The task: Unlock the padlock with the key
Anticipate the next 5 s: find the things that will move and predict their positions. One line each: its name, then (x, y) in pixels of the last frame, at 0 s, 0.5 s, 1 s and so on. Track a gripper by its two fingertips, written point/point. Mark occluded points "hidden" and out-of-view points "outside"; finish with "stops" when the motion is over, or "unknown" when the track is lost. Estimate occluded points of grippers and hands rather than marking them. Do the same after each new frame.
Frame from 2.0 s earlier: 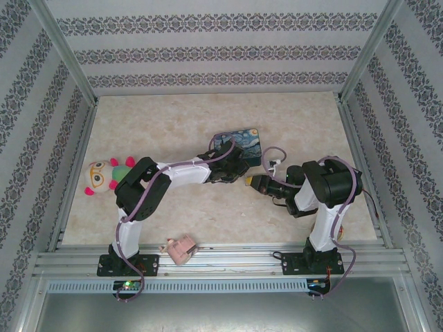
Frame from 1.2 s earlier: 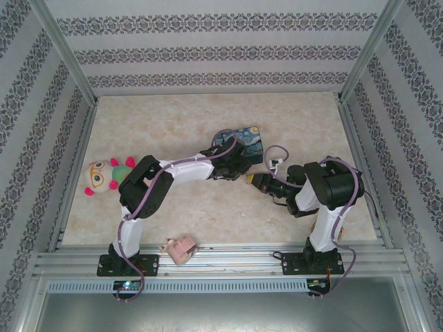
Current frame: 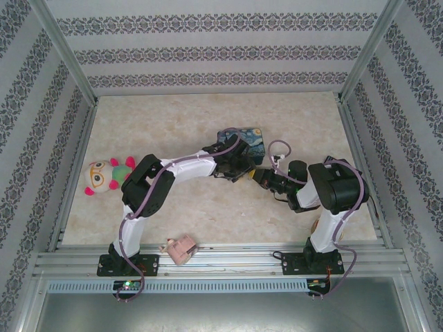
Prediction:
Starry Night tin box: (241, 146) (242, 144) (240, 142) (239, 141) (238, 140) (237, 139) (237, 138) (238, 141) (242, 148) stops
robot's left gripper: (243, 177)/(252, 171) (236, 178)/(255, 167) (237, 172)/(256, 163) (236, 162)/(245, 155) (235, 165)/(244, 159) (240, 161)/(246, 155) (243, 157)/(245, 156) (244, 160)/(245, 159) (245, 172)/(246, 171) stops
robot's right gripper: (250, 173)/(250, 173) (253, 170)/(253, 170) (254, 166)/(255, 167) (252, 165)/(252, 165) (249, 164)/(249, 164) (247, 164)/(247, 165) (246, 163)/(247, 163) (245, 165)/(246, 166) (249, 179)/(253, 184) (253, 179)/(257, 182) (254, 185)/(258, 189)

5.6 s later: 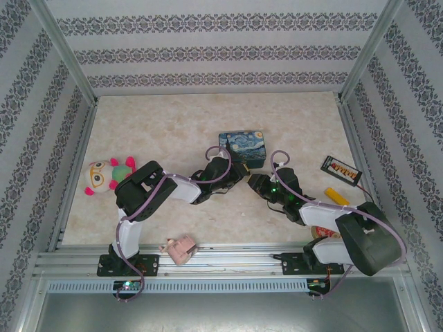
robot's right gripper: (248, 179)/(251, 182) (247, 179)/(251, 182) (247, 179)/(247, 179) (245, 176)/(245, 176) (244, 176)/(245, 177) (244, 181)/(247, 182) (242, 177)/(248, 178) (240, 180)/(248, 179) (239, 179)/(247, 177) (242, 176)/(246, 174) (241, 174)/(242, 173)

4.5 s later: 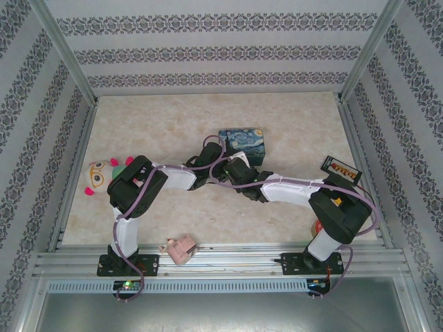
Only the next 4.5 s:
small padlock: hidden hidden hidden hidden (239, 156) (242, 155) (244, 155) (245, 157) (246, 160) (247, 162)
small key: hidden hidden hidden hidden (241, 161) (244, 160) (246, 161) (247, 163) (249, 165) (251, 167)
robot's left gripper: (241, 168)/(242, 167) (239, 165)/(240, 164) (238, 168)/(244, 162) (230, 170)/(243, 157) (212, 156)/(229, 149) (174, 145)/(198, 144) (195, 132)/(219, 134) (210, 131)/(232, 135) (210, 134)/(232, 139) (204, 143)/(226, 147)
robot's right gripper: (242, 176)/(246, 174) (241, 173)/(242, 173) (242, 172)/(242, 172) (241, 171)/(242, 171) (242, 169)/(243, 169) (245, 167)/(246, 167) (247, 169)/(247, 169) (247, 169)/(248, 169) (249, 170)/(250, 171) (251, 171)/(251, 172)

